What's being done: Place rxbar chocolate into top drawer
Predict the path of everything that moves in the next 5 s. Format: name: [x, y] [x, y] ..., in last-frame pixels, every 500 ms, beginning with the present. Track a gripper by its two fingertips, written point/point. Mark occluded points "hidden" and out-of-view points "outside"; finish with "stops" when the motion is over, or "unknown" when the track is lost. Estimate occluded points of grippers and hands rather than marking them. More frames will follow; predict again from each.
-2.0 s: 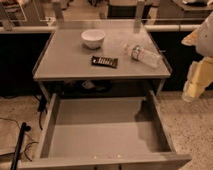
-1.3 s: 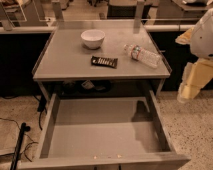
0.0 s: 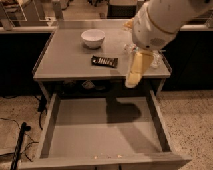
robot gripper: [130, 86]/[124, 26] [123, 76]/[124, 25] [120, 74]/[120, 26] [117, 72]/[116, 29] [116, 74]/[115, 35] [113, 76]/[113, 40] [109, 76]/[111, 41] [105, 73]/[108, 41] [104, 74]/[107, 42] [103, 74]/[107, 45] [103, 75]/[106, 48]

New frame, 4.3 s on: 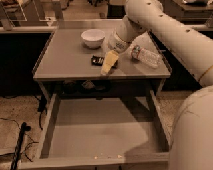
black rxbar chocolate bar: [104, 62] [104, 62] [104, 62] [104, 62] [104, 63] [104, 64] [104, 64] [107, 61] [111, 58] [114, 65] [118, 71]
robot gripper: [103, 74]/[107, 44] [103, 74]/[107, 47] [103, 75]/[106, 50] [102, 74]/[106, 54] [102, 70]/[105, 57] [102, 68]/[104, 59] [102, 68]/[104, 59] [105, 65]/[107, 55] [110, 63]/[111, 52] [113, 70]/[113, 58] [117, 77]/[116, 64]

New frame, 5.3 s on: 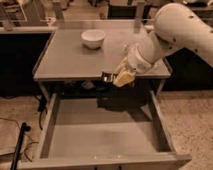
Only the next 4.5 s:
black rxbar chocolate bar: [118, 80] [120, 94] [119, 104] [117, 109] [115, 113] [113, 117] [112, 122] [111, 127] stops
robot gripper: [116, 85]/[115, 72] [118, 100]/[118, 87] [117, 109]/[117, 96] [116, 115]/[115, 102] [114, 119]/[113, 106] [112, 122]/[111, 110] [111, 127]/[110, 115] [110, 132]/[110, 120] stops

